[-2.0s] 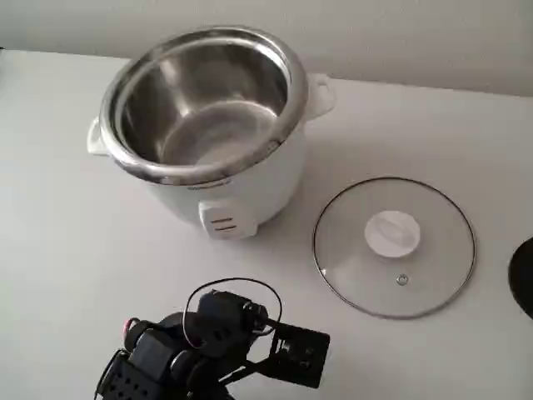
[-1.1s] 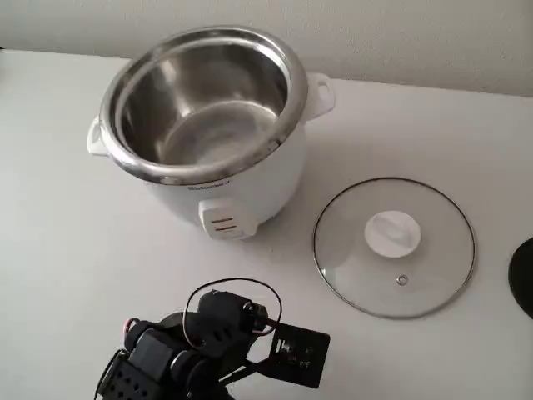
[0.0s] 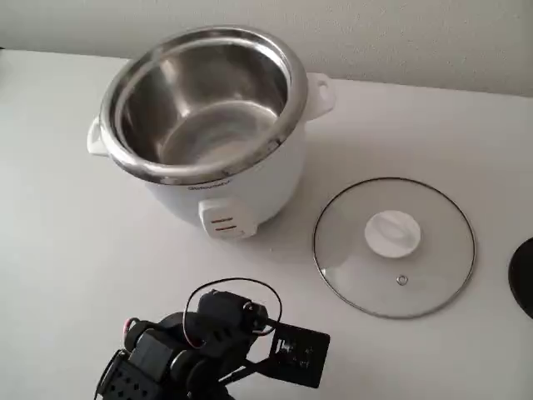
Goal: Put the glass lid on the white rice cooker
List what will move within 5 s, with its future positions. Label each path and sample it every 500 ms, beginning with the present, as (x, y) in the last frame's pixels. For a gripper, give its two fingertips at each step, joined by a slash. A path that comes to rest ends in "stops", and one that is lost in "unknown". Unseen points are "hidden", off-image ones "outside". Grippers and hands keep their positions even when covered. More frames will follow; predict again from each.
glass lid with white knob: (395, 247) (395, 247) (395, 247) (395, 247) (395, 247) (397, 246) (411, 238) (436, 222) (422, 151) (290, 93) (201, 83)
gripper: (264, 321)/(264, 321) (269, 316)/(269, 316) (306, 267)/(310, 240) (355, 241)/(363, 211) (400, 222)/(411, 193) (416, 210)/(417, 209) (435, 209)/(435, 209) (475, 169)/(475, 169) (442, 92)/(442, 92) (281, 13)/(281, 13) (185, 18)/(185, 18)

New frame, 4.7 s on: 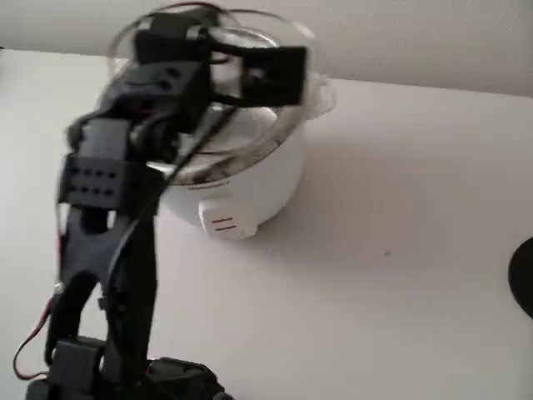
glass lid with white knob: (212, 80) (194, 86) (178, 90) (176, 93) (186, 99) (189, 101) (192, 96) (199, 95) (203, 98) stops
gripper: (210, 11)/(210, 11) (178, 18)/(178, 18) (168, 21)/(168, 21) (146, 26)/(146, 26) (188, 45)/(188, 45) (181, 42)/(181, 42) (170, 24)/(170, 24) (184, 34)/(184, 34) (189, 35)/(184, 20) (203, 81)/(197, 57) (229, 143)/(224, 127)

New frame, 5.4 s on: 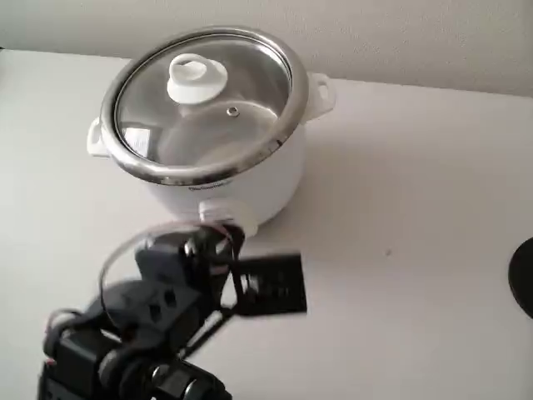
gripper: (243, 231)/(243, 231) (233, 287)/(233, 287) (241, 309)/(241, 309) stops

